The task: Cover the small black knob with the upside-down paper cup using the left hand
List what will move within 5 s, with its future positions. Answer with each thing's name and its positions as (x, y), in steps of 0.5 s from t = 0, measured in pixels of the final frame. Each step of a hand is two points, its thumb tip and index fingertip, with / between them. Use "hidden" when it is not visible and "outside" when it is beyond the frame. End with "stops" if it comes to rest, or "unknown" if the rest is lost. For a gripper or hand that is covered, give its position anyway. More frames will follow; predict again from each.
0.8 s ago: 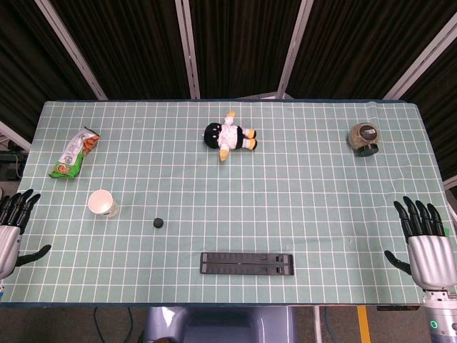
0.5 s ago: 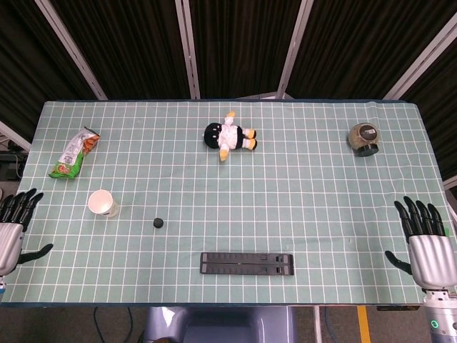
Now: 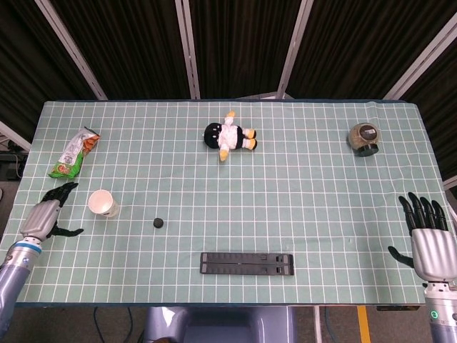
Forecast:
white paper cup: (104, 204) (104, 204) (104, 204) (103, 203) (99, 198) (102, 197) hidden (124, 197) stops
left robot hand: (83, 230)/(78, 184) (101, 222)/(91, 177) (116, 215)/(109, 183) (116, 212)/(114, 188) (112, 206)/(112, 184) (105, 207)/(119, 182) (117, 207)/(138, 182) (111, 213)/(116, 168) (114, 207)/(109, 161) (121, 210)/(120, 169) (121, 208)/(126, 182)

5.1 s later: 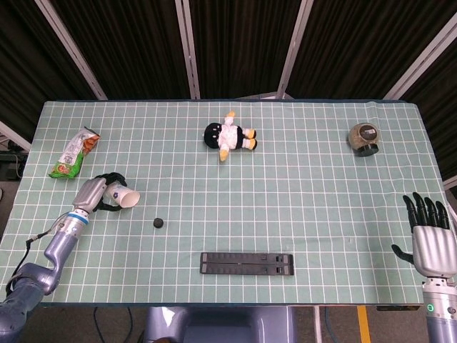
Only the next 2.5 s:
white paper cup: (123, 195) (123, 193) (137, 204) (153, 210) (159, 218) (160, 222)
left robot hand: (121, 208)/(126, 184) (118, 204)/(130, 183) (140, 210)/(153, 195) (157, 219)/(170, 211) (161, 223)/(179, 211) (137, 219)/(158, 192)

